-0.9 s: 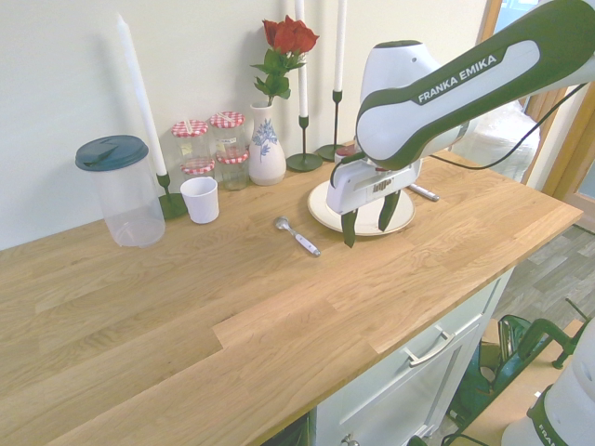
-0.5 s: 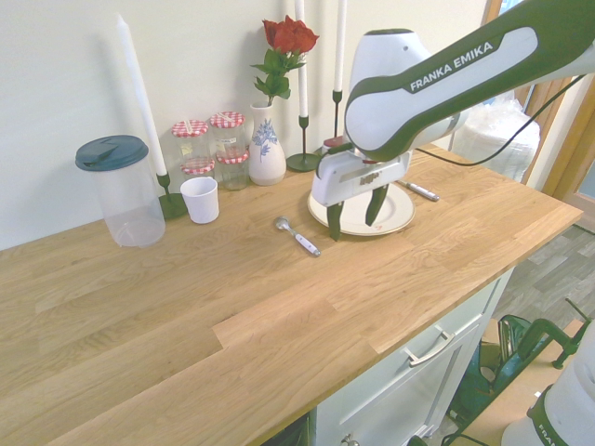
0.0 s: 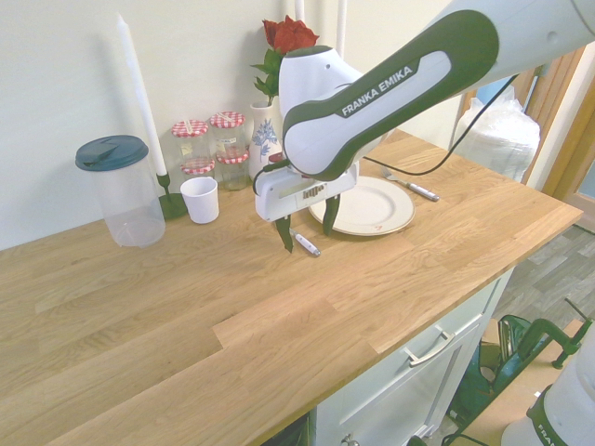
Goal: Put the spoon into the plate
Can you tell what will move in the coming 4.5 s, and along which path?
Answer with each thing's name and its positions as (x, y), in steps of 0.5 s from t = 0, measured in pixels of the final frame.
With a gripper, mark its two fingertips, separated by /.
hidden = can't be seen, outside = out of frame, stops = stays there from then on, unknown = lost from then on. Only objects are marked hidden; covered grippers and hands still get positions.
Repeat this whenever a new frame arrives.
spoon with white handle: (297, 237) (297, 237) (297, 237) (292, 239) (300, 231) (331, 208) (362, 185) (376, 189) (374, 200) (371, 198)
robot gripper: (290, 253)/(326, 237) (291, 255)/(322, 241) (291, 257)/(318, 244) (296, 256)/(310, 249) (311, 246)/(318, 242) (342, 222)/(349, 218) (373, 198)/(381, 194) (386, 202)/(394, 198) (384, 213)/(392, 209) (381, 211)/(389, 207)

